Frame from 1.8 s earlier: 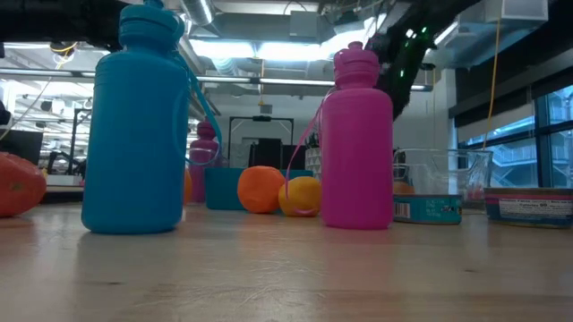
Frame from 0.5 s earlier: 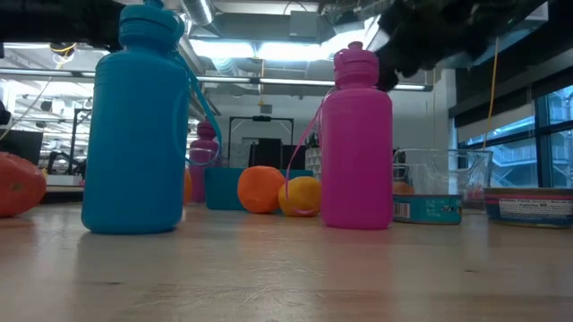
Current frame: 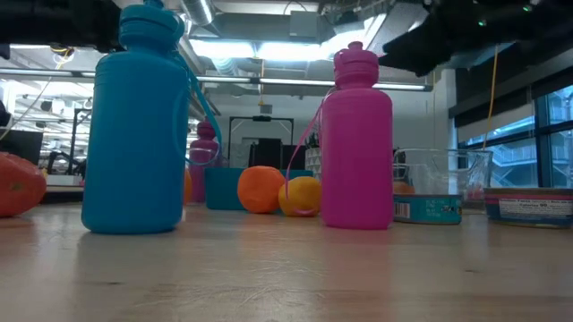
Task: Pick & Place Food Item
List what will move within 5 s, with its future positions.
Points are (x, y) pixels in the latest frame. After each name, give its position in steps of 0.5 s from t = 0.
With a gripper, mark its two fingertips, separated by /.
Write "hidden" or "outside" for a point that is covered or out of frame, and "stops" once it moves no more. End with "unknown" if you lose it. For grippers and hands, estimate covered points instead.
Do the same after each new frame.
robot's left gripper: (174, 41)/(171, 36) (178, 42)/(176, 37) (183, 41)/(181, 36) (186, 41)/(185, 37) (186, 40)/(185, 38) (186, 41)/(185, 37) stops
robot's right gripper: (382, 49)/(377, 62) (403, 76)/(399, 90) (408, 74)/(403, 91) (409, 73)/(403, 90) (409, 69)/(403, 85) (409, 69)/(403, 85) (410, 51)/(399, 72) (380, 40)/(367, 63) (375, 7)/(347, 39) (360, 22)/(334, 51) (356, 32)/(333, 61)

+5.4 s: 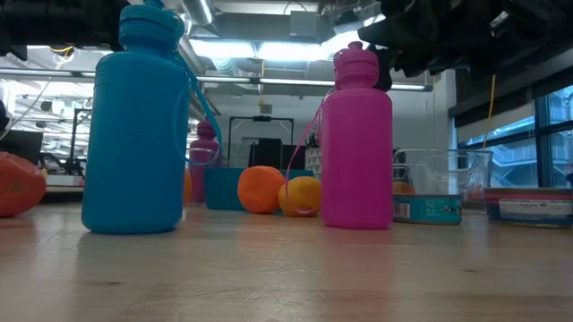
bright pink water bottle: (356, 140) (356, 140) (356, 140) (355, 140) (346, 130) (336, 118) (325, 106) (311, 84) (300, 66) (303, 67) (305, 74)
robot's left gripper: (186, 38)/(184, 33) (186, 38)/(184, 33) (186, 38)/(184, 33) (186, 38)/(184, 33) (186, 34)/(184, 27) (186, 7)/outside outside outside (224, 3)/outside (268, 22)/(267, 0) (278, 7)/outside
robot's right gripper: (356, 35)/(334, 62) (353, 41)/(338, 59) (351, 46)/(341, 58) (348, 48)/(343, 55) (344, 43)/(339, 49) (326, 22)/(322, 27) (317, 27)/(314, 30) outside outside outside outside

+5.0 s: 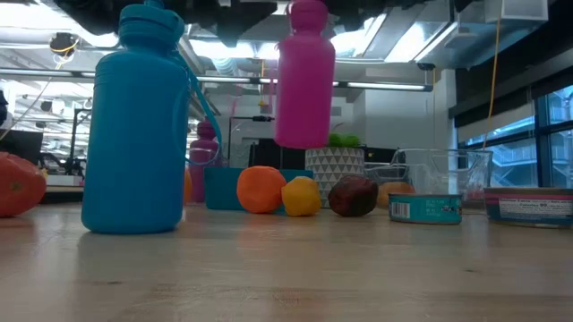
bright pink water bottle: (305, 74) (299, 63) (298, 62) (297, 61) (297, 60) (296, 59) (296, 58) (295, 57) (281, 47) (257, 29) (224, 13)
robot's left gripper: (278, 7)/outside (291, 7)/outside (314, 14)/outside (315, 20)/outside (315, 20)/outside (315, 19)/outside (315, 16)/outside (315, 16)/outside (315, 16)/outside (298, 0)/outside outside

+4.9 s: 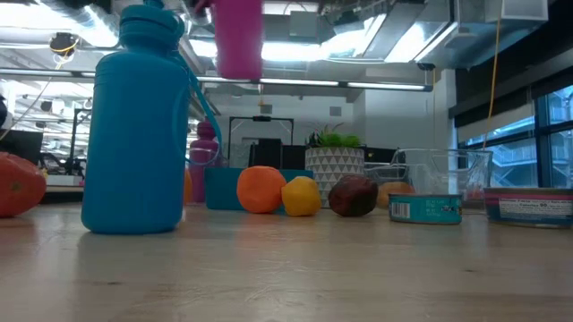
bright pink water bottle: (238, 14) (187, 31) (176, 55) (177, 80) (179, 102) (182, 114) (186, 121) (194, 131) (202, 144) (204, 152) (200, 154)
robot's left gripper: outside (196, 3)/outside (188, 32)/(191, 22) (184, 69)/(193, 63) (191, 89)/(201, 84) (188, 97)/(199, 93) (192, 96)/(202, 92) (204, 93)/(213, 90) (216, 110)/(225, 107) (216, 124)/(225, 121) (200, 126)/(209, 122)
robot's right gripper: outside outside outside/(411, 13) (428, 35)/(425, 55) (429, 21)/(423, 44) (430, 20)/(423, 43) stops

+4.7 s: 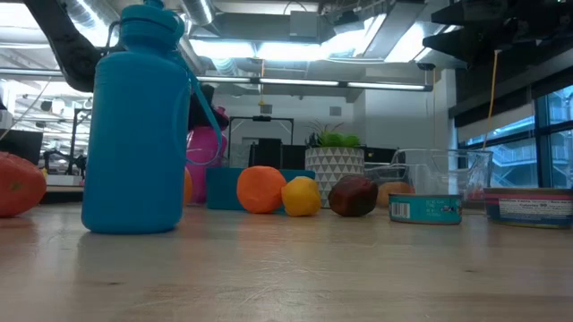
robot's left gripper: (216, 125)/(226, 123) (195, 124)/(203, 120) (196, 125)/(205, 121) (200, 128)/(208, 124) (209, 130)/(216, 127) (208, 133)/(217, 127) (208, 132)/(220, 124) (208, 118)/(220, 109) (205, 99)/(216, 90) (201, 57)/(203, 40) (190, 22)/outside

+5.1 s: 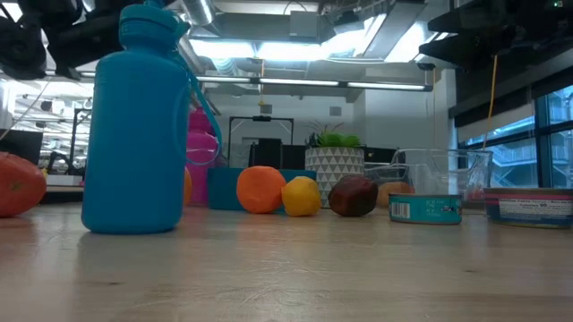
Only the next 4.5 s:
robot's left gripper: (192, 25)/outside (190, 10)/outside (201, 16)/outside (189, 13)/outside (173, 8)/outside (167, 27)/(152, 2) (169, 35)/(151, 13) (166, 32)/(144, 7) (153, 34)/(131, 7) (125, 75)/(108, 57)
robot's right gripper: (428, 26)/(419, 49) (427, 26)/(419, 49) (427, 27)/(419, 50) (427, 26)/(419, 50) (427, 24)/(419, 48) (427, 24)/(419, 48) (427, 24)/(419, 47) (436, 14)/(420, 41) (440, 8)/(422, 40) (434, 34)/(420, 66)

